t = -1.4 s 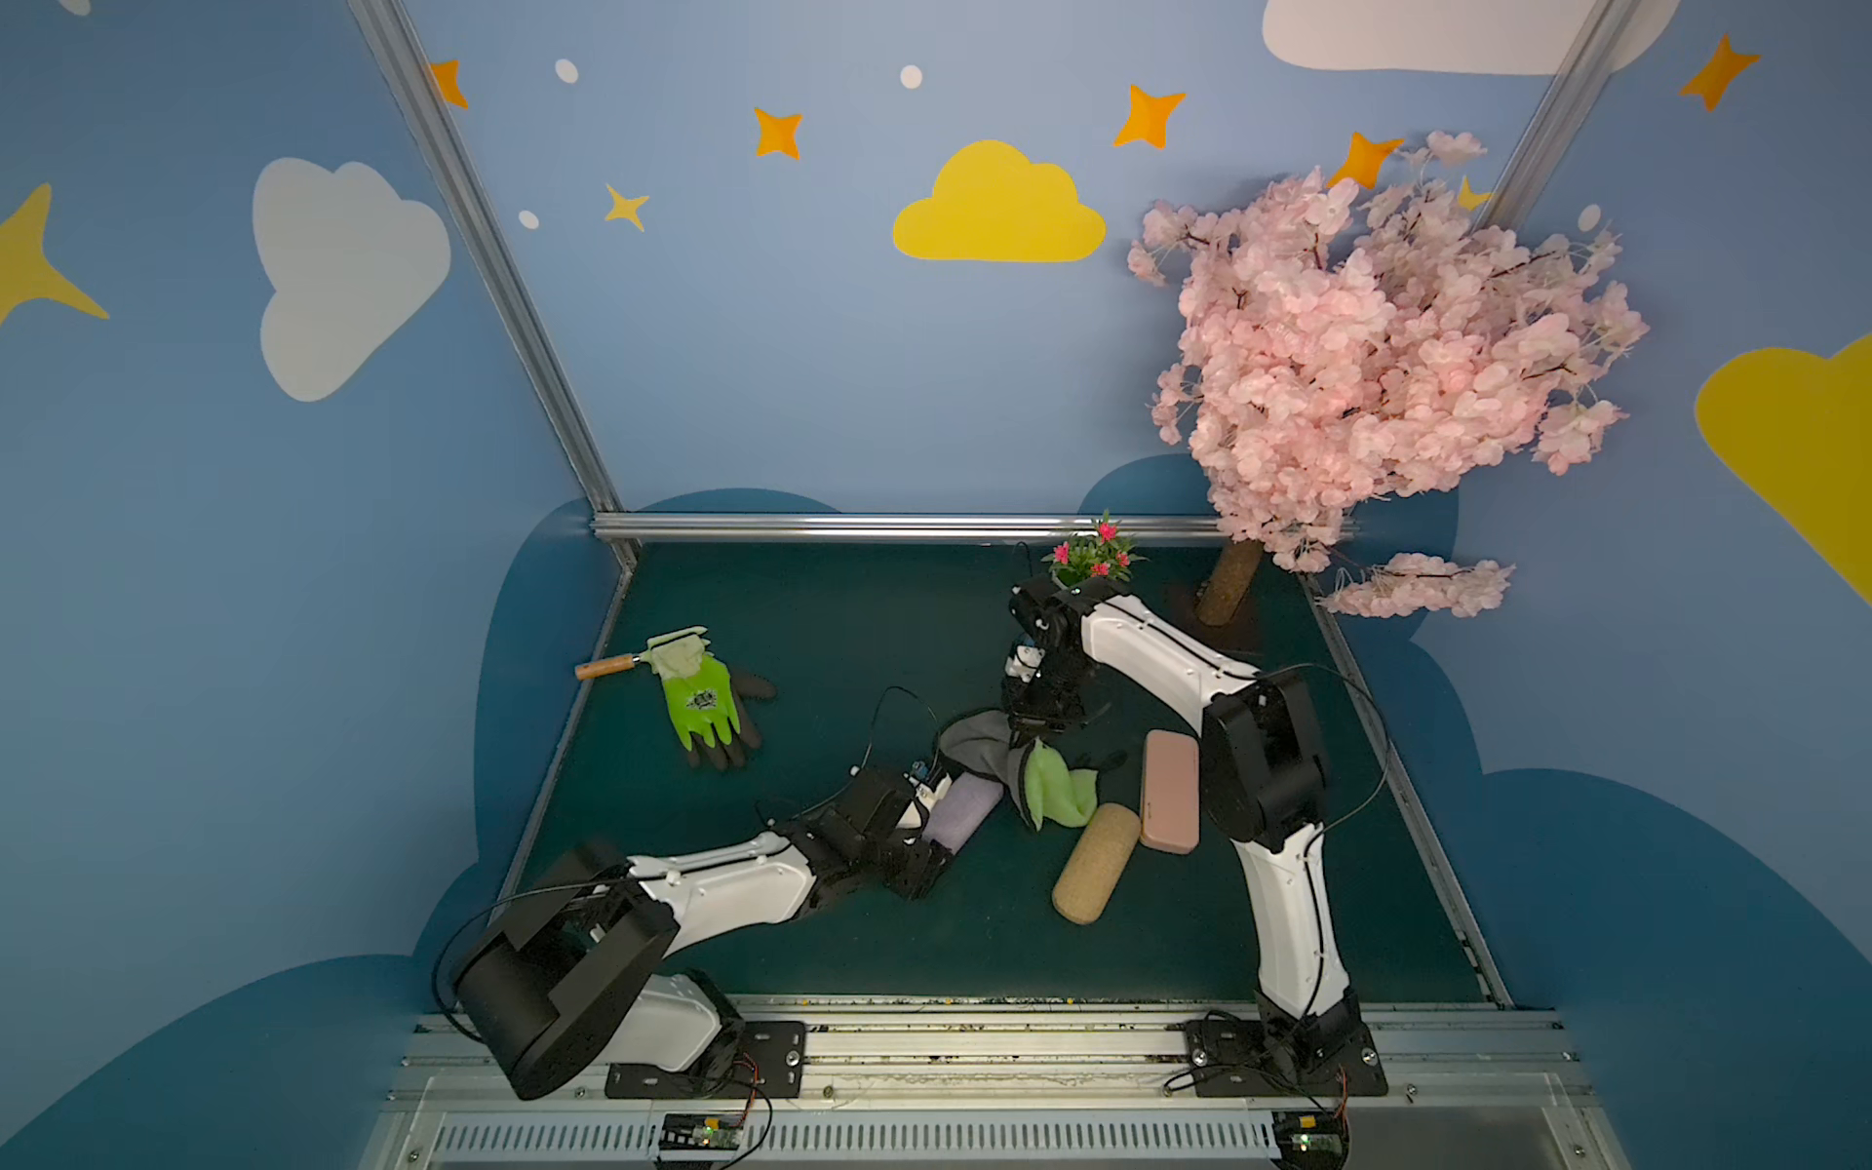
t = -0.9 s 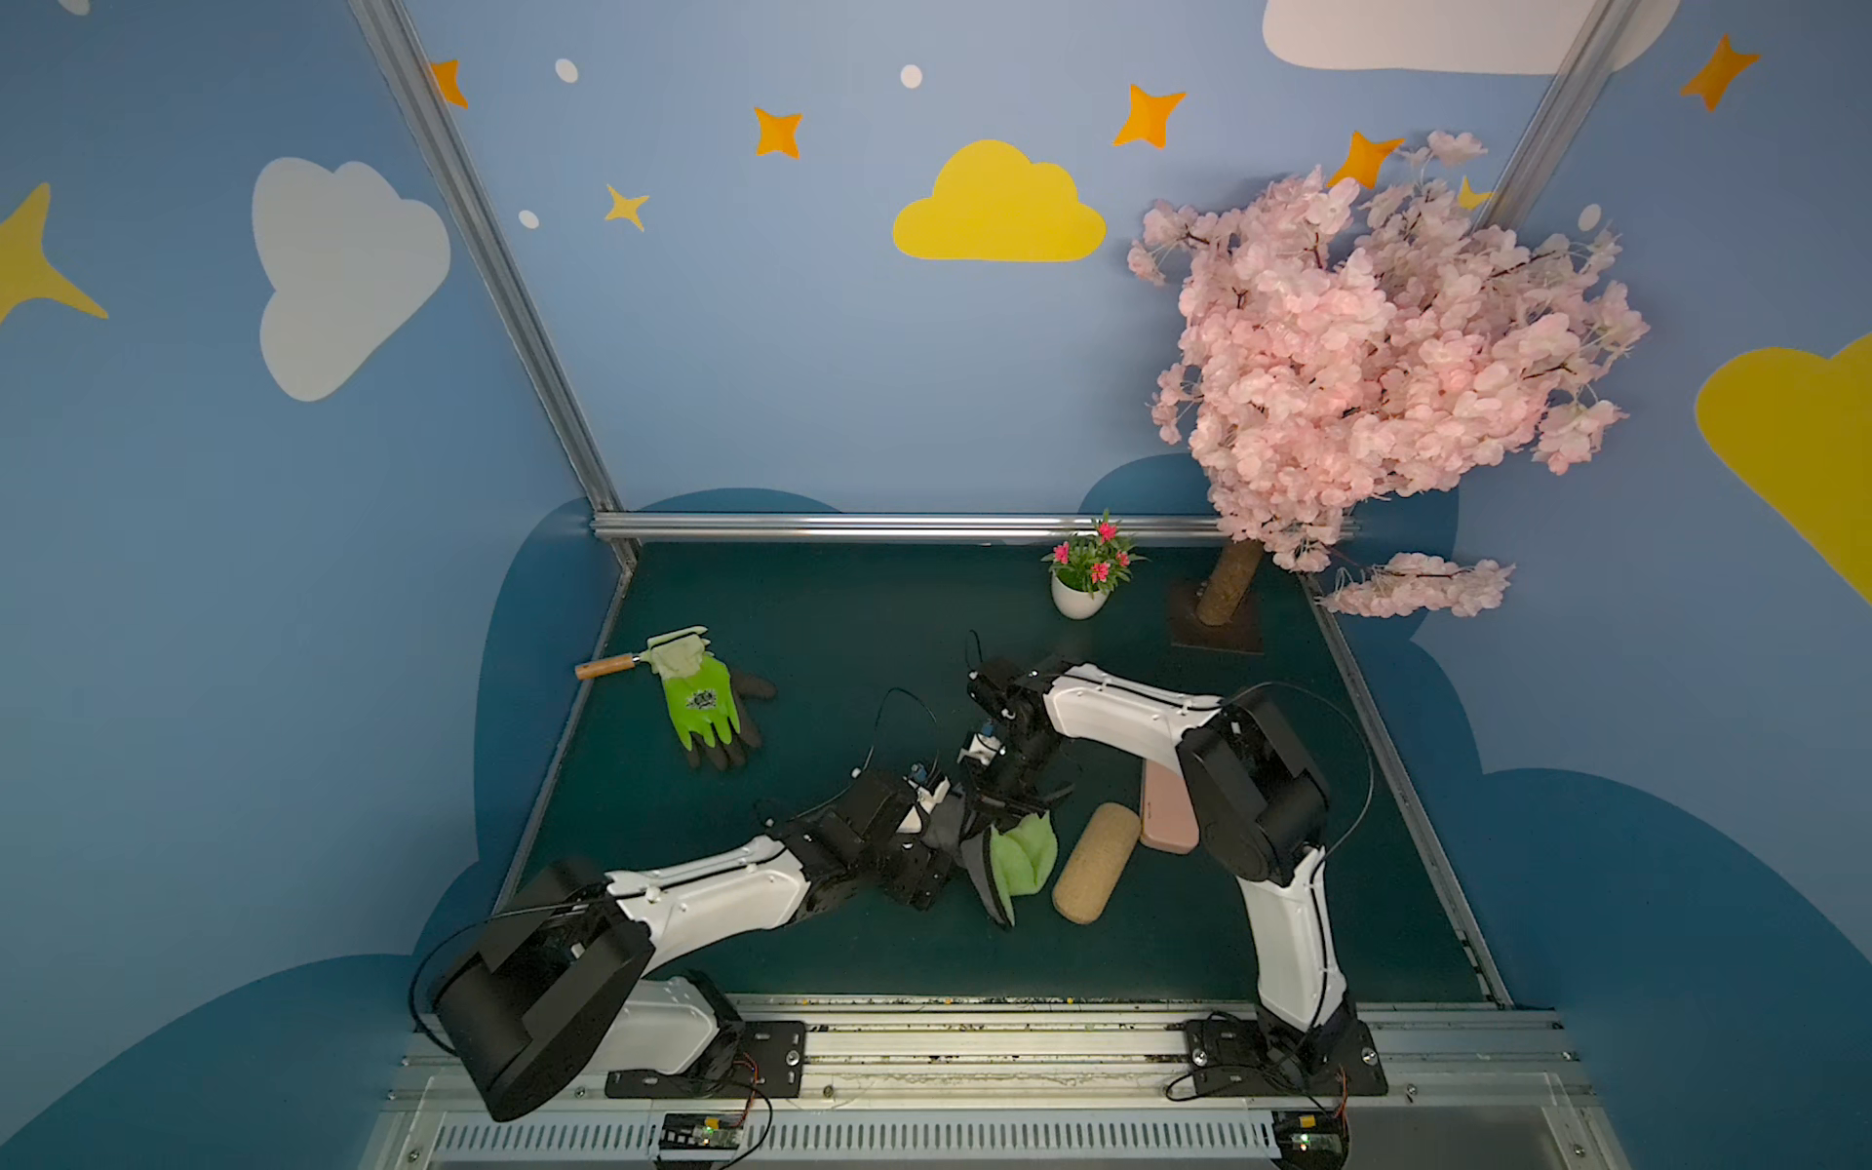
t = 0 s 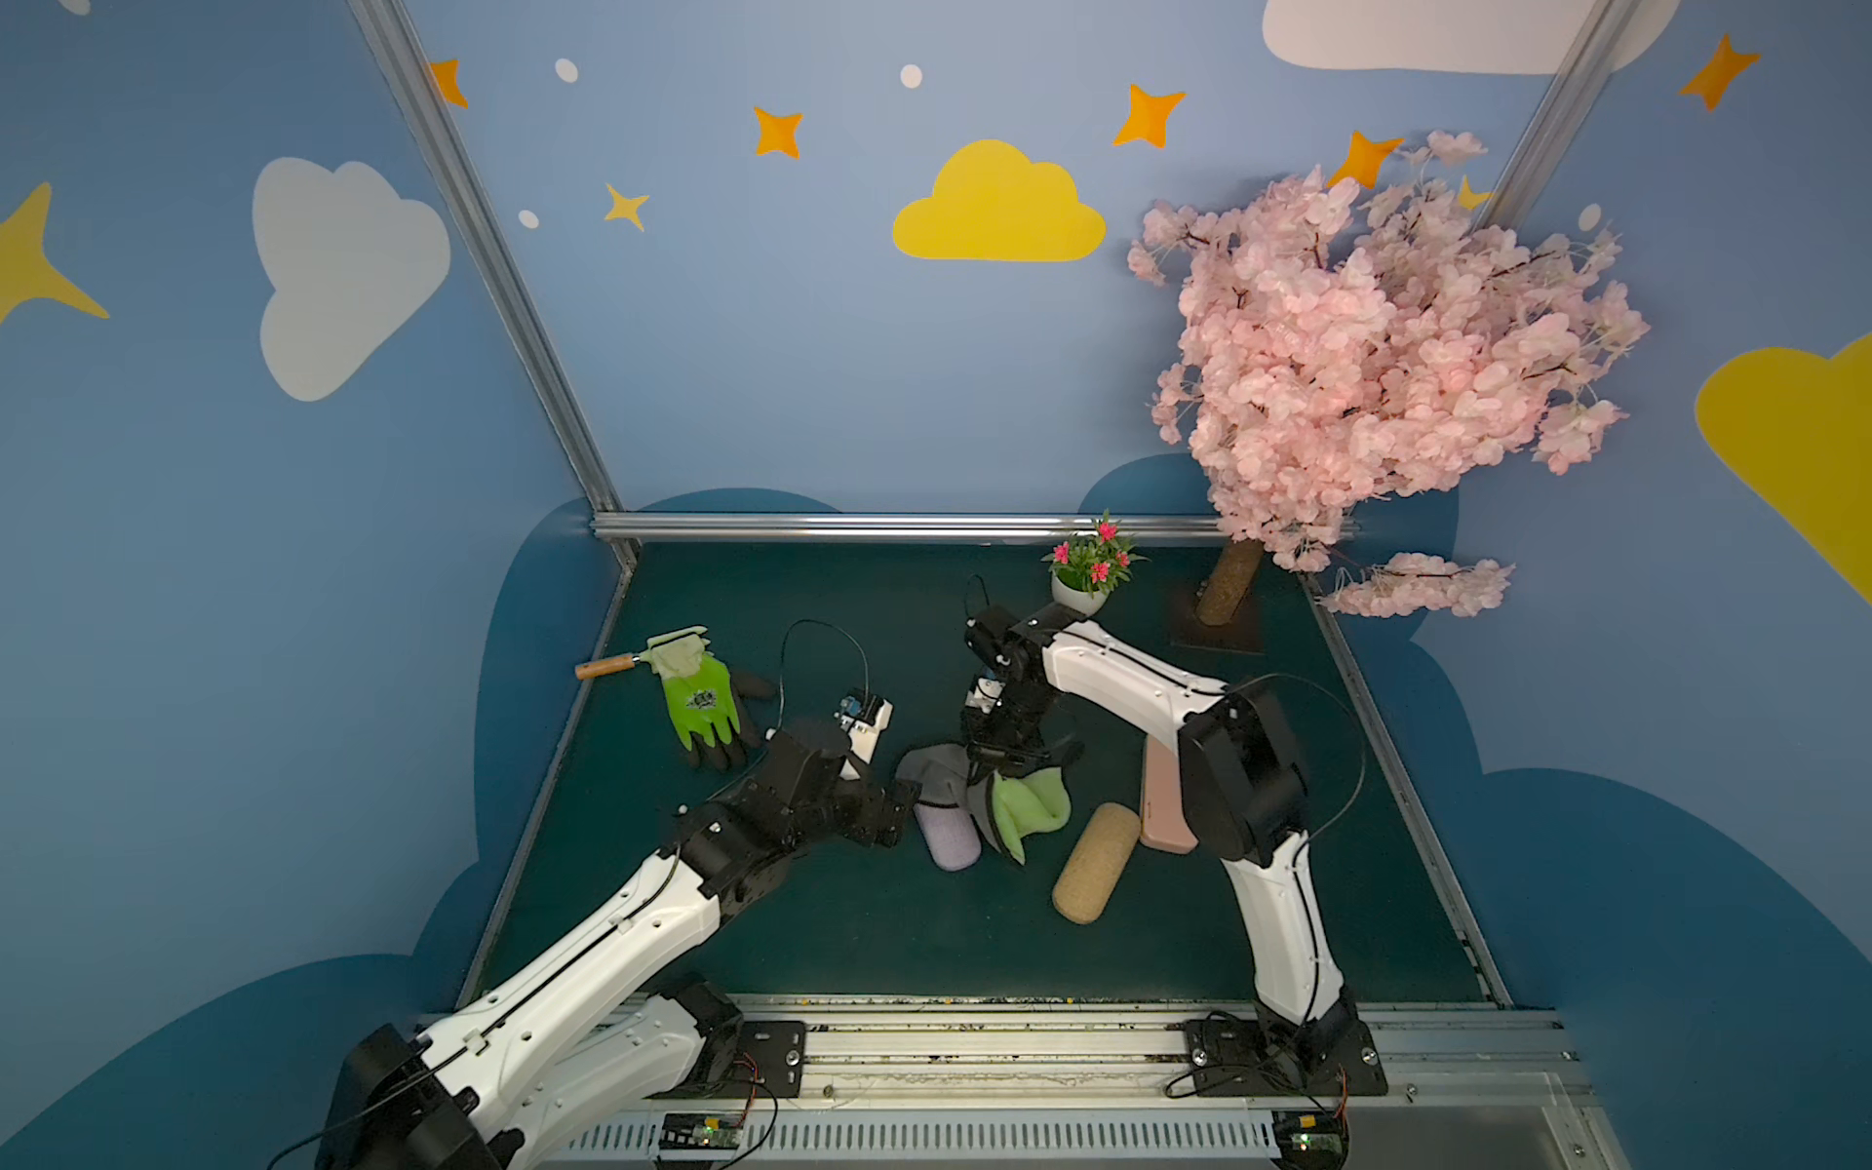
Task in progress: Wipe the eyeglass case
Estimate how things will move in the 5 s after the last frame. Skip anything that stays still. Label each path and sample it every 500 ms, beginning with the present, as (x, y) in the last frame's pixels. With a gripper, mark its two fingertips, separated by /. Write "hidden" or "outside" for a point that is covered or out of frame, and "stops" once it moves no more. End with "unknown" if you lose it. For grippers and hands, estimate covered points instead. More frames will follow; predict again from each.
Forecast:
lavender eyeglass case: (942, 813) (923, 809) (904, 804) (893, 808) (895, 827) (901, 846) (910, 857) (913, 860) (924, 845) (930, 827) (936, 809)
grey and green cloth: (989, 796) (1003, 785) (1018, 775) (1027, 770) (1007, 796) (990, 820) (983, 801) (986, 839) (974, 828) (994, 797) (1014, 767)
left gripper: (910, 787)/(904, 825) (905, 790)/(900, 829) (901, 794)/(897, 834) (896, 799)/(901, 841) (890, 810)/(908, 847) (889, 828)/(914, 851) (889, 854)/(921, 869) (895, 866)/(924, 886) (907, 842)/(933, 866) (911, 821)/(933, 848) (916, 800)/(933, 830)
right gripper: (971, 772)/(983, 778) (992, 760)/(1003, 767) (1014, 747)/(1023, 756) (1024, 742)/(1033, 751) (992, 768)/(1002, 777) (964, 789)/(976, 796) (956, 772)/(968, 781) (971, 801)/(983, 810) (956, 793)/(968, 801) (979, 768)/(990, 777) (1001, 743)/(1011, 752)

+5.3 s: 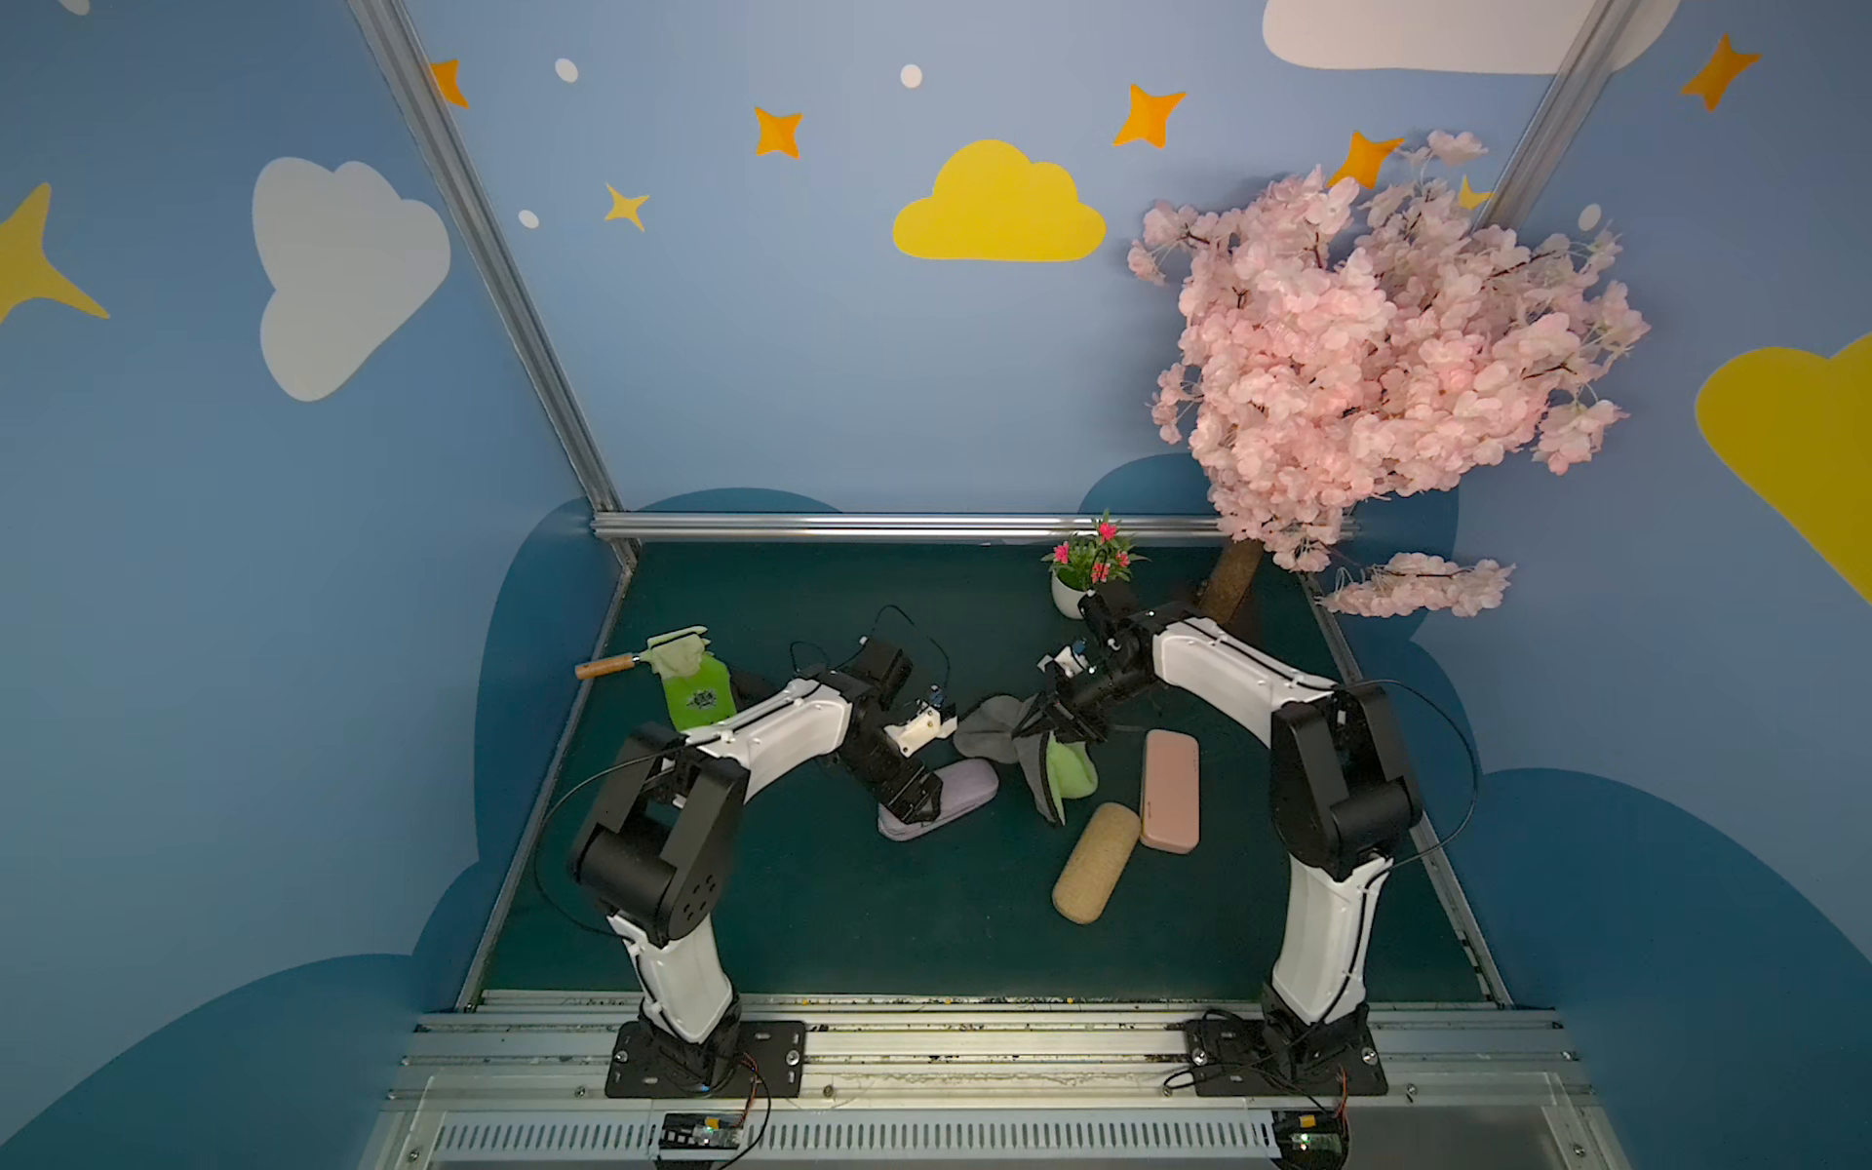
lavender eyeglass case: (939, 799) (937, 802) (938, 798) (948, 764) (956, 734) (956, 721) (956, 707) (954, 696) (941, 694) (930, 684) (920, 679)
grey and green cloth: (1027, 749) (1045, 744) (1060, 739) (1064, 733) (1062, 728) (1035, 724) (1008, 720) (984, 708) (973, 666) (968, 706) (961, 744)
left gripper: (918, 787)/(933, 819) (925, 788)/(943, 827) (931, 783)/(952, 826) (937, 749)/(961, 790) (944, 721)/(968, 758) (956, 712)/(968, 743) (968, 703)/(968, 728) (974, 696)/(966, 717) (962, 696)/(955, 717) (952, 686)/(946, 706) (938, 680)/(932, 702)
right gripper: (1015, 728)/(1024, 737) (1036, 719)/(1045, 727) (1053, 709)/(1062, 718) (1055, 700)/(1062, 711) (1051, 692)/(1057, 704) (1027, 687)/(1030, 700) (1002, 682)/(1004, 696) (979, 671)/(979, 685) (961, 630)/(961, 643) (952, 683)/(954, 695) (942, 738)/(945, 749)

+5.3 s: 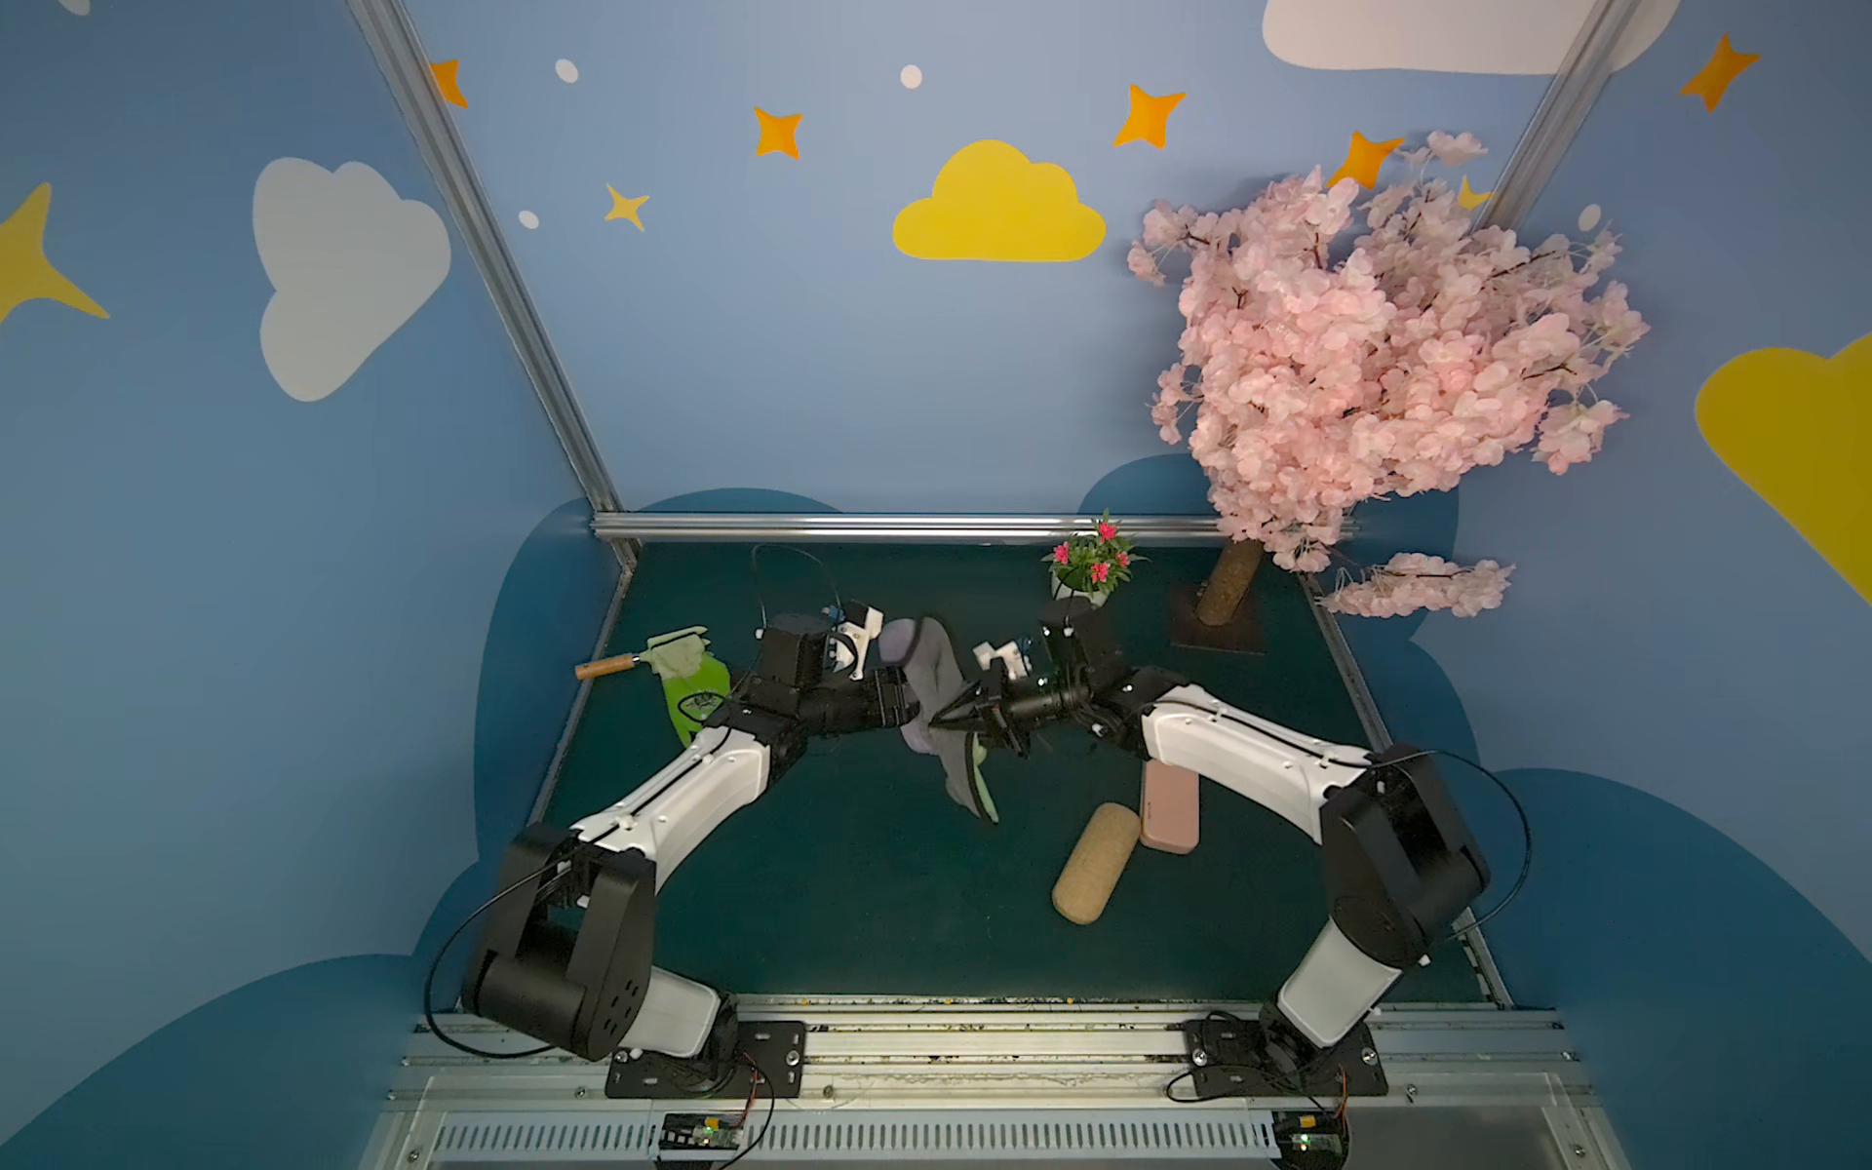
lavender eyeglass case: (913, 684) (904, 649) (907, 669) (910, 687) (911, 713) (910, 761) (924, 780) stops
grey and green cloth: (951, 714) (965, 693) (960, 719) (958, 761) (973, 775) (1040, 700) (1051, 733) (1020, 738) (984, 700) (917, 701) (839, 720)
left gripper: (924, 687)/(918, 711) (927, 643)/(918, 667) (930, 662)/(921, 685) (933, 680)/(925, 701) (933, 703)/(928, 724) (924, 738)/(930, 764) (936, 730)/(930, 766) (1004, 735)/(991, 771) (974, 709)/(964, 730) (908, 700)/(901, 717) (838, 701)/(833, 717)
right gripper: (930, 717)/(933, 728) (948, 649)/(948, 661) (938, 678)/(939, 689) (930, 720)/(932, 732) (945, 739)/(949, 750) (1030, 680)/(1039, 689) (1044, 701)/(1055, 710) (1000, 693)/(1010, 704) (986, 672)/(993, 683) (991, 669)/(1006, 699) (989, 681)/(1010, 703)

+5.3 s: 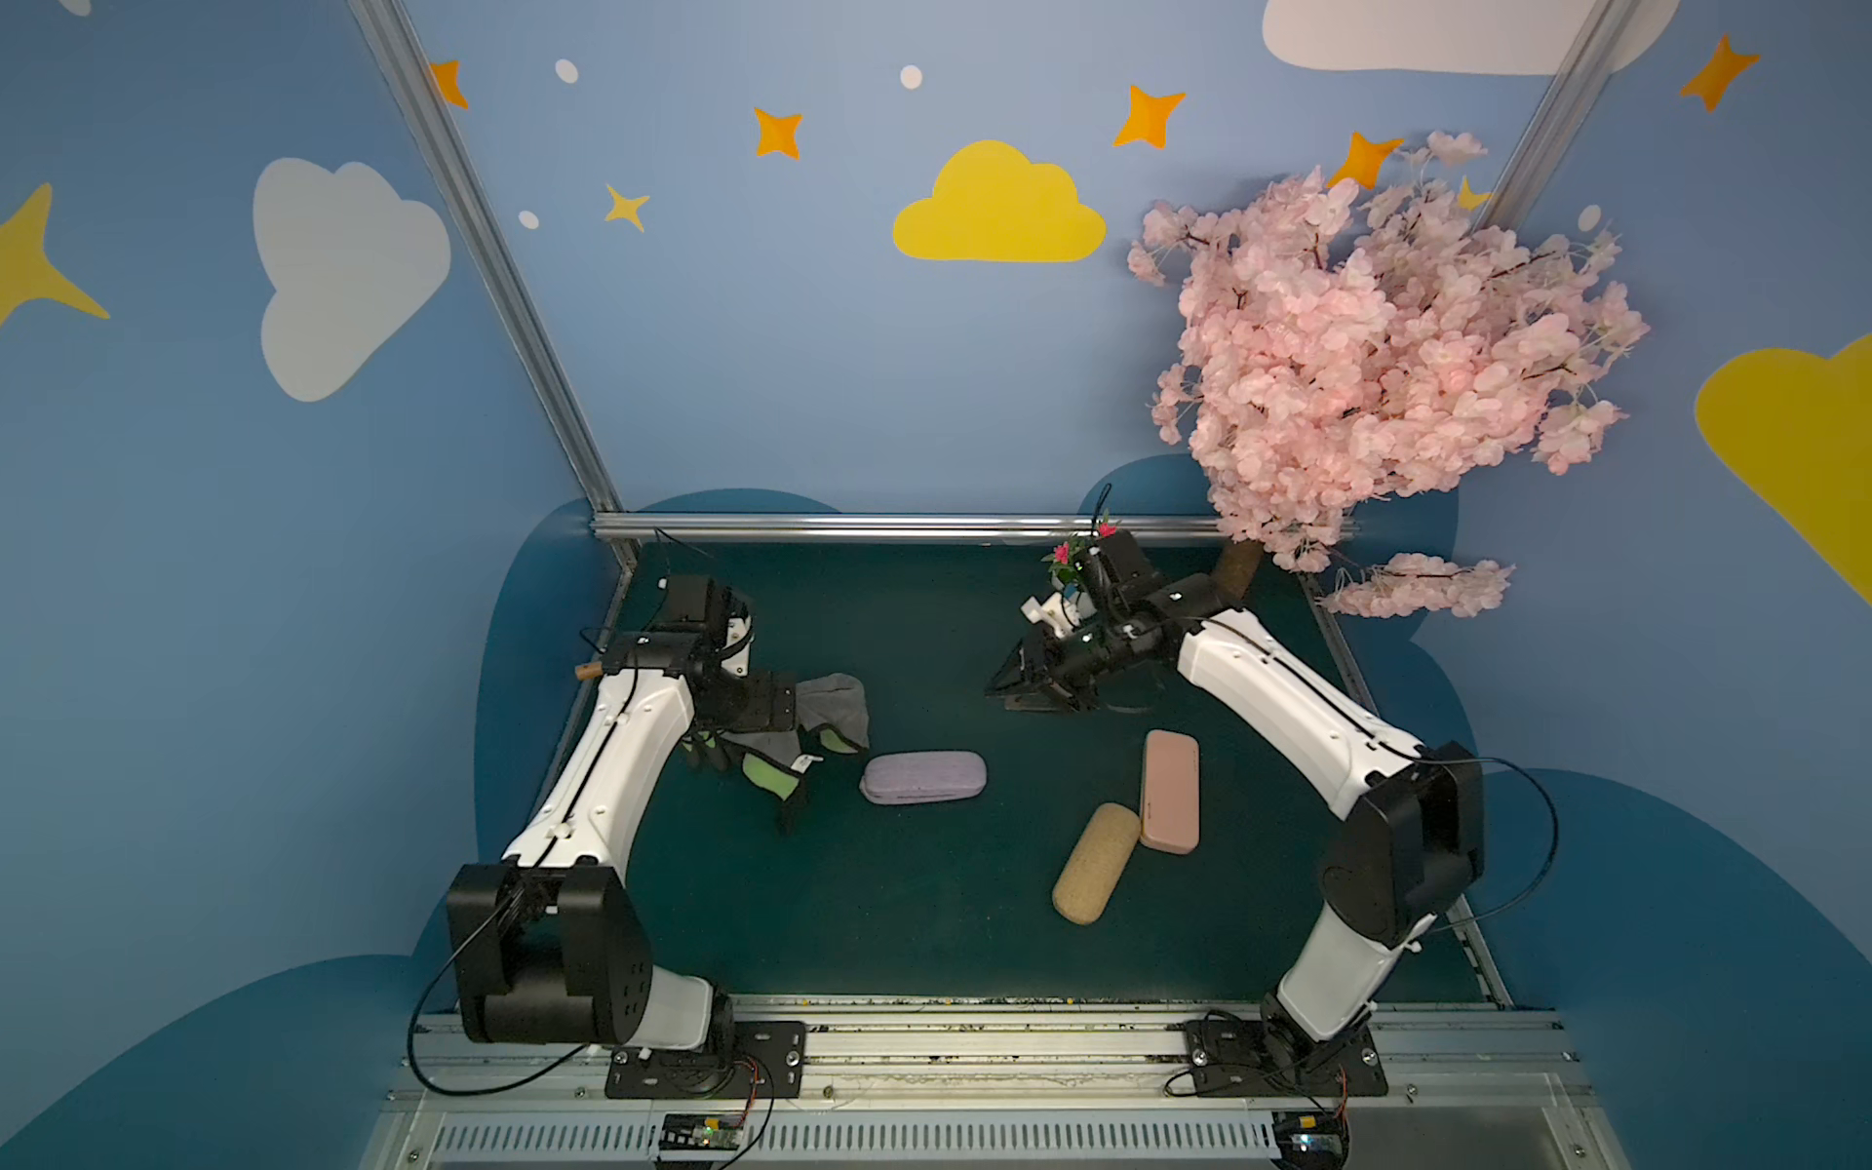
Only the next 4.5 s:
grey and green cloth: (793, 731) (791, 753) (767, 759) (716, 729) (760, 760) stops
left gripper: (796, 702)/(793, 717) (787, 711)/(784, 725) (767, 713)/(762, 728) (738, 693)/(739, 711) (770, 729)/(776, 750) (801, 727)/(808, 754) (797, 727)/(807, 758) (765, 721)/(775, 753) (773, 723)/(782, 756) (784, 722)/(793, 755)
right gripper: (989, 687)/(1012, 705) (840, 721)/(863, 731) (823, 762)/(843, 775) (829, 751)/(851, 760) (813, 739)/(837, 749) (940, 714)/(959, 740) (1149, 699)/(1160, 733) (1218, 725)/(1225, 758) (1203, 728)/(1207, 759) (1193, 725)/(1196, 755)

